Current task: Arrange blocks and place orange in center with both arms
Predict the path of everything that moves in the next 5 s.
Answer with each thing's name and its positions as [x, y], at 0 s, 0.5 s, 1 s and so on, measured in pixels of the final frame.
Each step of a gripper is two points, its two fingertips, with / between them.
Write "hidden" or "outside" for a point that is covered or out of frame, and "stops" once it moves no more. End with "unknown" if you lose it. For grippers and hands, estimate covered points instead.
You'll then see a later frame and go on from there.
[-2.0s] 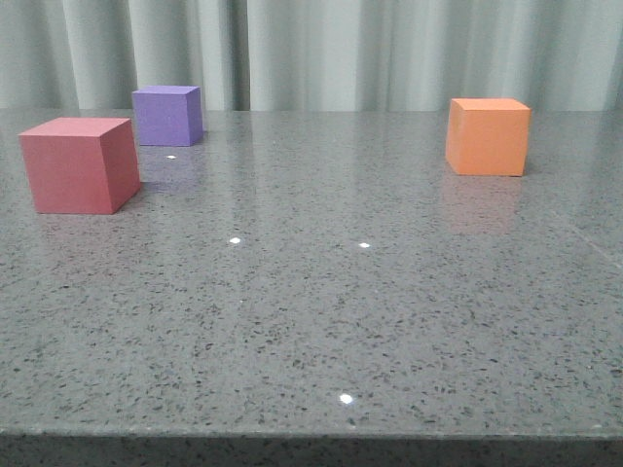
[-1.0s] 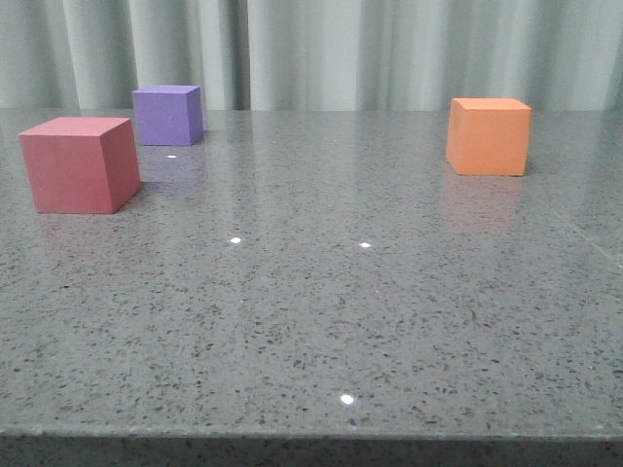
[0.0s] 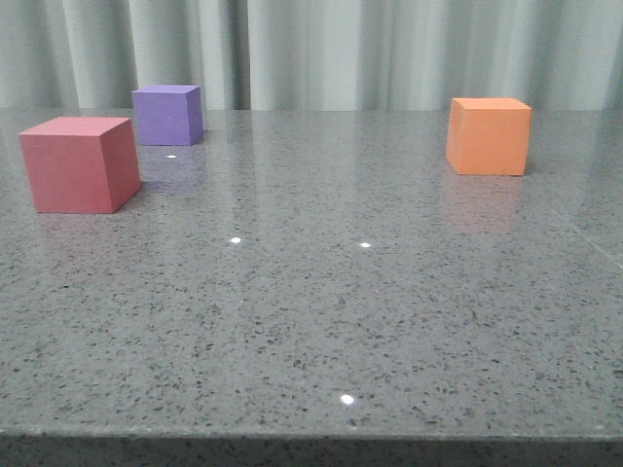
orange block: [489, 136] [489, 136] [489, 136] [491, 136] [486, 119] [350, 68] [324, 130] [316, 135] stops
right gripper: outside outside [523, 29]/[604, 13] [482, 90]/[558, 80] [450, 109]/[524, 102] [315, 55]/[388, 59] [291, 120]/[358, 124] [293, 81]/[371, 96] outside outside outside

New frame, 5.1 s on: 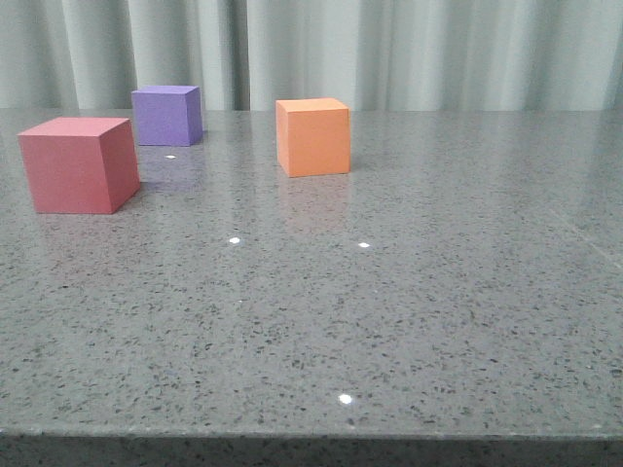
left gripper: outside outside outside outside outside outside outside outside outside [268, 57]/[355, 43] [272, 103]/[353, 94]

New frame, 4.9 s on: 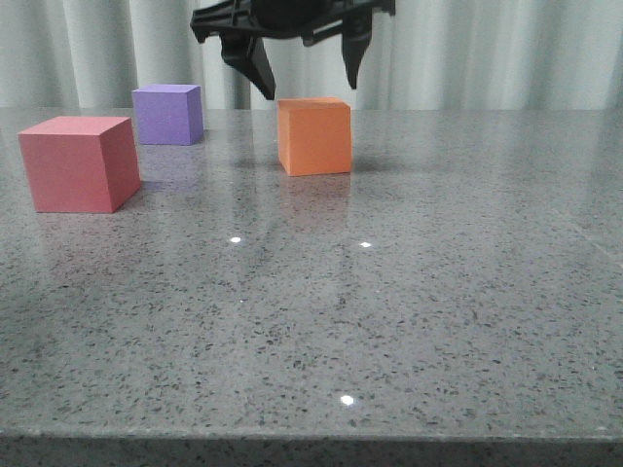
orange block: [313, 136] [315, 136] [299, 114] [222, 22] [124, 56] [121, 107] [130, 124] [134, 130] stops
left gripper: [271, 98]/[353, 89] [277, 121]/[351, 114] [264, 98]/[336, 99] [185, 0]/[260, 1] [84, 32]/[158, 39] [84, 86]/[153, 92] [95, 104]/[162, 109] [99, 112]/[165, 116] [94, 117]/[175, 118] outside outside

